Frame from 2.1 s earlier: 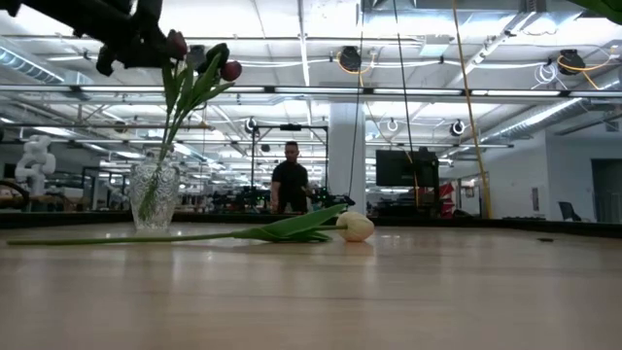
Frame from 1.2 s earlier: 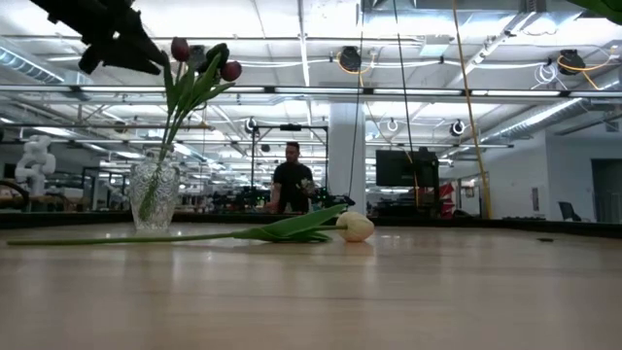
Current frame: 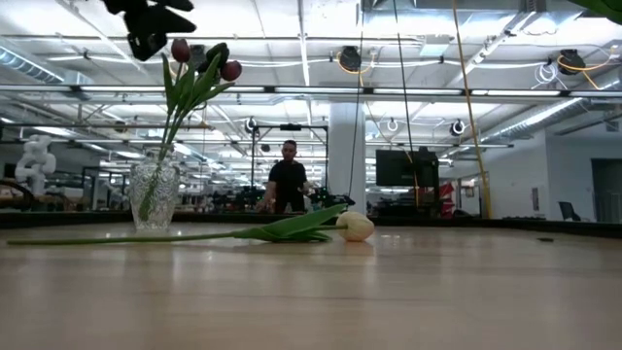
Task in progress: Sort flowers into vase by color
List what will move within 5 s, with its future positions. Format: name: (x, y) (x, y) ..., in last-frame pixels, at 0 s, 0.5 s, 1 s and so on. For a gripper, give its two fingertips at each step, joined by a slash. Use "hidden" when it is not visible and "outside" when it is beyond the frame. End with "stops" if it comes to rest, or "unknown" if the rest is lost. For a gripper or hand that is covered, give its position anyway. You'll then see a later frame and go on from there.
cream tulip: (274, 230) (274, 230) (274, 230) (275, 231) (275, 232) (283, 224) (301, 210) (308, 208) (311, 213) (309, 231) (309, 231)
robot's left gripper: (195, 30)/(192, 10) (241, 68)/(243, 49) (311, 114)/(314, 104) (319, 209)/(326, 207) (311, 250)/(316, 249) (317, 236)/(317, 236) (357, 173)/(357, 173) (357, 168)/(357, 168) (321, 192)/(322, 191) (290, 232)/(278, 238) (276, 258)/(274, 258)

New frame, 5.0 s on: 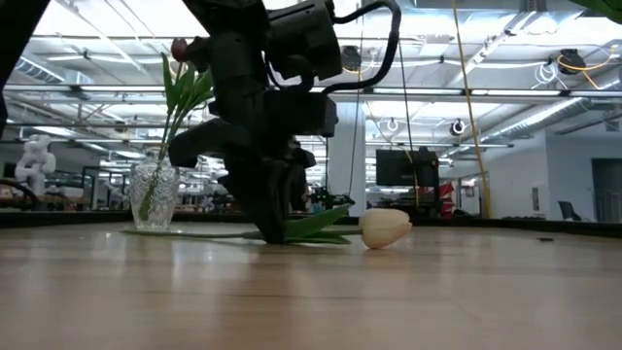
robot's left gripper: (276, 258)/(274, 258) (336, 140)/(336, 140) outside outside outside outside outside outside outside outside outside

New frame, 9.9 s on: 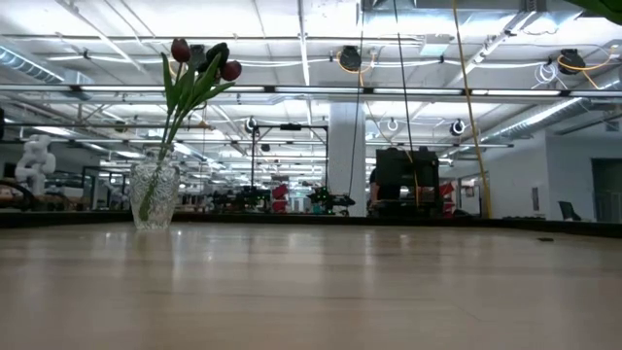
robot's left gripper: outside outside outside outside outside (252, 26)/(253, 15) (215, 80)/(214, 70) (189, 75)/(184, 64) (175, 53)/(169, 39) (163, 46)/(155, 31) (165, 59)/(158, 44)
robot's right gripper: outside outside outside outside outside outside outside outside outside outside (464, 33)/(464, 33)

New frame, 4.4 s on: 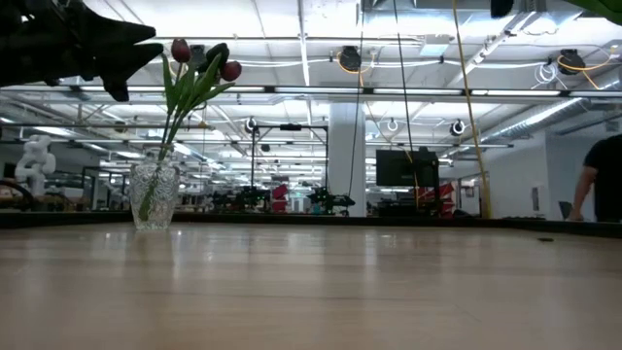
robot's left gripper: (163, 47)/(155, 33) (165, 57)/(158, 42) (165, 61)/(158, 46) (165, 63)/(159, 49) (165, 63)/(159, 48) (165, 62)/(158, 47) (166, 72)/(159, 61) (166, 90)/(159, 81) stops
robot's right gripper: outside (464, 21)/(464, 21) (472, 29)/(472, 29) (472, 26)/(472, 26) (466, 71)/(466, 71) (495, 84)/(495, 84) (499, 92)/(499, 92) stops

